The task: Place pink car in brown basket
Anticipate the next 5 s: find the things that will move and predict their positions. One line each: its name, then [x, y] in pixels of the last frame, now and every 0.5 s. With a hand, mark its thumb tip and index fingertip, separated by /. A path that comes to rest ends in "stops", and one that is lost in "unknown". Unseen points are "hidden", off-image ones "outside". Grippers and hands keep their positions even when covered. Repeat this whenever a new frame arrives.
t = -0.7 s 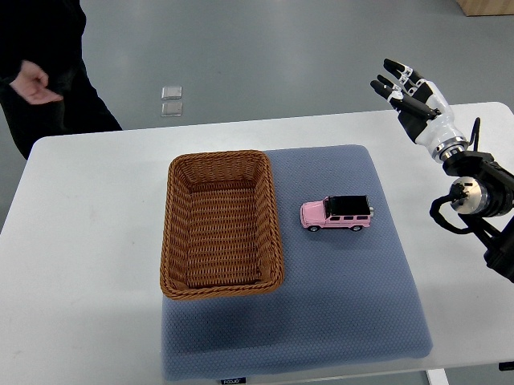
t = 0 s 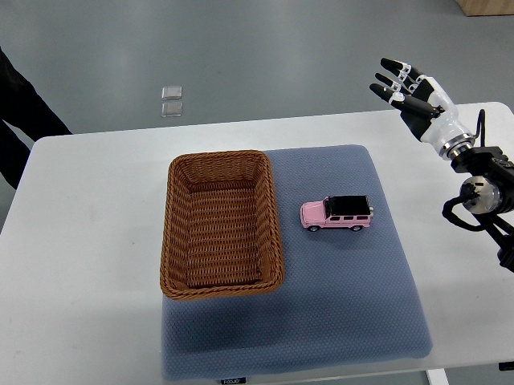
pink toy car: [337, 213] [337, 213] [337, 213] [337, 213] [337, 214] [338, 214] [338, 202] [308, 174] [262, 167] [222, 204] [223, 199]
white and black robot hand: [394, 99]/[371, 87] [384, 134]/[356, 117] [374, 169]/[340, 147] [364, 204]/[324, 176] [359, 217]/[324, 193] [353, 229]/[324, 209] [349, 215]/[324, 196] [319, 187]/[295, 167] [274, 179]/[249, 157] [234, 212]/[207, 190] [284, 180]/[265, 148]

